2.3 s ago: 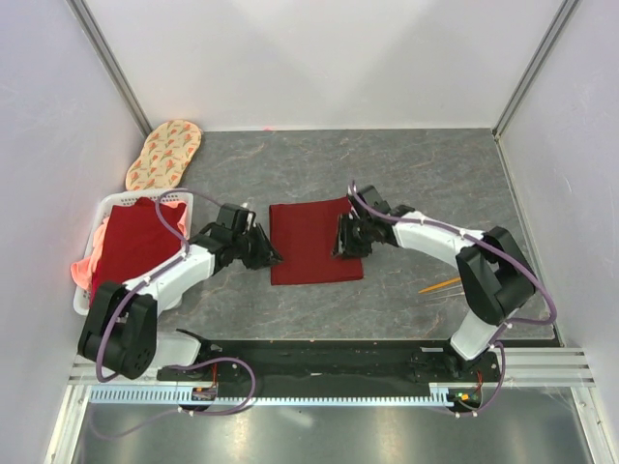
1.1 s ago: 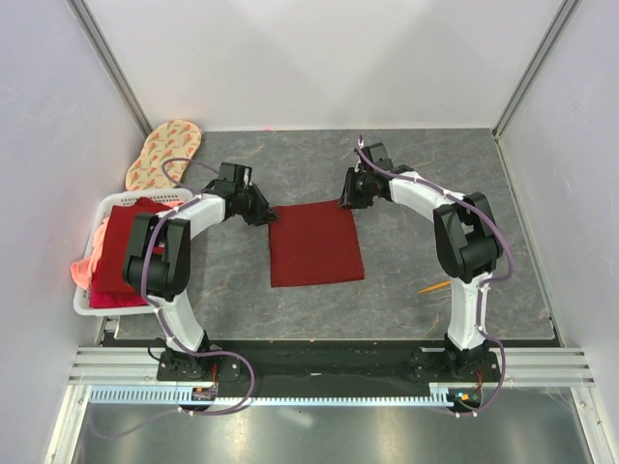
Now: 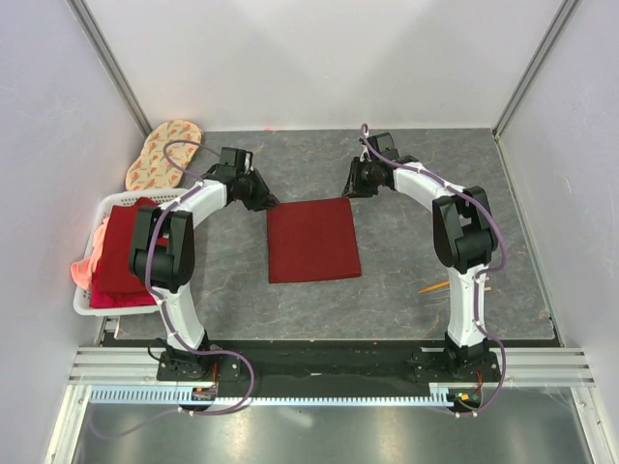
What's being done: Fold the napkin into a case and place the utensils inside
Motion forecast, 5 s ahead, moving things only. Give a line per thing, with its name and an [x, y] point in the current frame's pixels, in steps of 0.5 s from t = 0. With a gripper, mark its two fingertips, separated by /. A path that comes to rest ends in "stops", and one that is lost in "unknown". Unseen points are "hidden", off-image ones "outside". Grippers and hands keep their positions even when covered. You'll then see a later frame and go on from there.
robot's left gripper: [276, 205]/[279, 203] [285, 202]/[288, 201] [284, 203]/[288, 200] [285, 192]/[289, 189] [278, 204]/[282, 200] [271, 207]/[275, 204] [281, 193]/[286, 190] [293, 224]/[294, 224] [300, 266]/[301, 265] [319, 263]/[321, 263] [303, 271]/[303, 271]
robot's right gripper: [344, 195]/[349, 196] [341, 194]/[345, 195] [345, 194]/[350, 195] [356, 220]/[363, 219] [363, 265]/[363, 265] [364, 254]/[364, 254] [369, 244]/[380, 243] [339, 246]/[341, 246] [346, 237]/[346, 237] [351, 231]/[365, 229] [367, 268]/[374, 268]

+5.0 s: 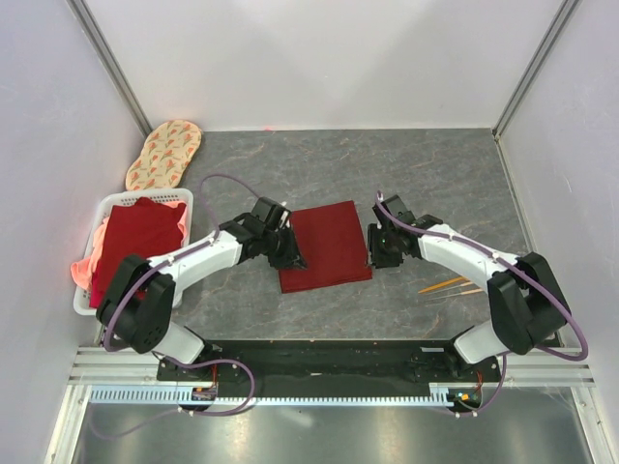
robot's left gripper: [305, 266]/[305, 266] [297, 282]/[297, 282] [295, 286]/[295, 286] [293, 289]/[293, 289] [293, 289]/[293, 289] [292, 290]/[292, 290] [291, 288]/[291, 288] [284, 291]/[284, 291] stops
robot's right gripper: [366, 265]/[375, 266] [367, 270]/[372, 270] [368, 270]/[372, 270] [369, 268]/[370, 269] [369, 266]/[370, 266] [368, 266]/[369, 267] [368, 264]/[368, 264] [355, 252]/[355, 252] [310, 229]/[310, 229] [290, 219]/[290, 219] [284, 216]/[284, 216]

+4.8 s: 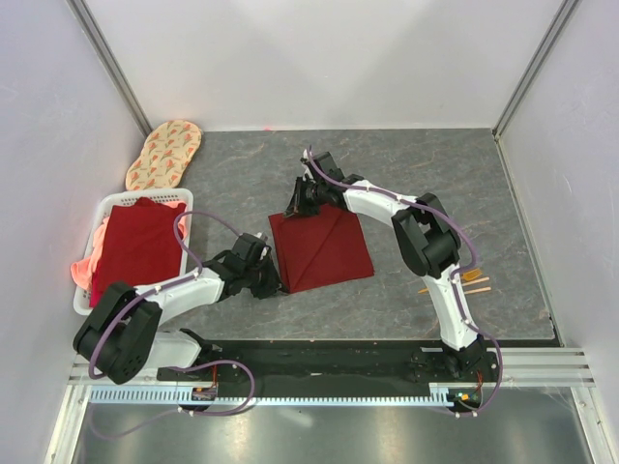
robot's left gripper: [287, 292]/[287, 292] [287, 292]/[287, 292] [282, 296]/[286, 294] [282, 269]/[286, 267] [290, 271]/[290, 271] [288, 285]/[288, 285] [297, 264]/[297, 264] [296, 276]/[296, 276] [294, 282]/[294, 282] [294, 280]/[294, 280] [288, 289]/[288, 289]
robot's right gripper: [286, 216]/[286, 216] [283, 216]/[283, 216] [279, 213]/[279, 213] [277, 208]/[289, 210] [324, 206]/[326, 207] [336, 201]/[338, 202] [331, 205]/[335, 206] [314, 249]/[314, 249] [329, 227]/[329, 228] [323, 220]/[325, 221] [324, 230]/[326, 231]

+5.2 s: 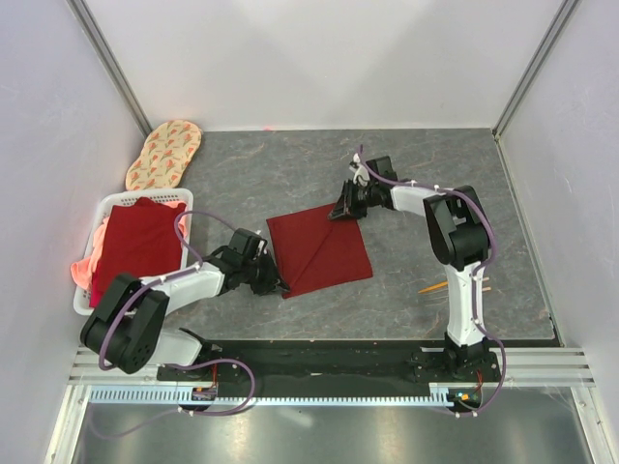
dark red napkin: [319, 248] [318, 249] [320, 250] [334, 250] stops
robot's left gripper: [288, 289]/[288, 289] [286, 257]/[291, 255] [285, 240]/[291, 237] [268, 238]/[275, 232] [264, 243]/[270, 238] [263, 247]/[268, 242] [263, 248]/[269, 243] [266, 250]/[274, 244] [275, 253]/[284, 243] [278, 251]/[288, 240] [279, 247]/[288, 238]
robot's right gripper: [331, 217]/[333, 218] [343, 206]/[354, 208] [338, 269]/[347, 268] [346, 273]/[363, 267] [302, 289]/[315, 279] [308, 293]/[315, 287] [308, 296]/[314, 291] [311, 292]/[311, 292] [310, 282]/[310, 282] stops

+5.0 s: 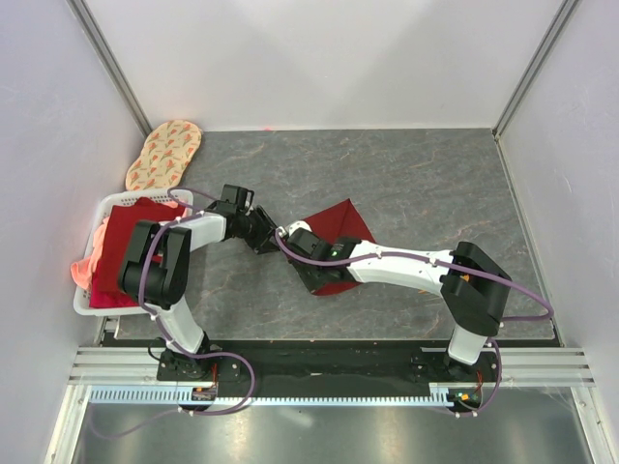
dark red napkin: [331, 247] [331, 246] [316, 242] [255, 233] [247, 238] [271, 252] [295, 265] stops
robot's left gripper: [279, 248]/[288, 238] [284, 240]/[284, 240] [281, 220]/[281, 220] [238, 172]/[238, 172] [304, 224]/[304, 224] [324, 226]/[345, 218] [318, 260]/[335, 259] [320, 297]/[334, 300] [322, 305]/[329, 307] [327, 305]/[327, 305] [332, 302]/[332, 302]
robot's right gripper: [311, 281]/[311, 281] [310, 279]/[310, 279] [300, 276]/[300, 276] [224, 250]/[224, 250] [299, 290]/[299, 290] [325, 298]/[339, 297] [350, 251]/[364, 254] [344, 244]/[354, 246] [346, 244]/[352, 245] [344, 242]/[349, 243] [349, 268]/[356, 270]

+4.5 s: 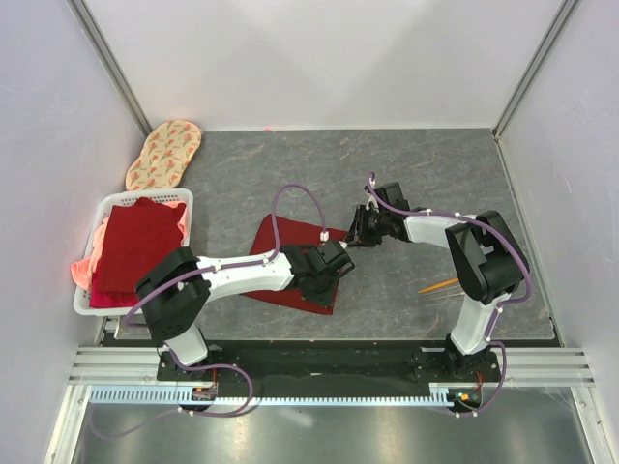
robot's left gripper: [327, 305]/[327, 305] [332, 302]/[332, 302] [334, 304]/[334, 304] [340, 306]/[340, 306] [332, 296]/[340, 298] [287, 273]/[287, 273] [276, 280]/[276, 280] [271, 230]/[271, 230] [273, 227]/[273, 227] [273, 223]/[273, 223] [276, 237]/[279, 234]
robot's right gripper: [344, 242]/[349, 243] [349, 268]/[356, 270] [335, 307]/[339, 307] [337, 308]/[337, 308] [341, 300]/[353, 301] [334, 296]/[338, 296] [341, 303]/[343, 303] [336, 238]/[342, 239] [346, 236]/[349, 236] [352, 230]/[356, 231] [335, 259]/[343, 258]

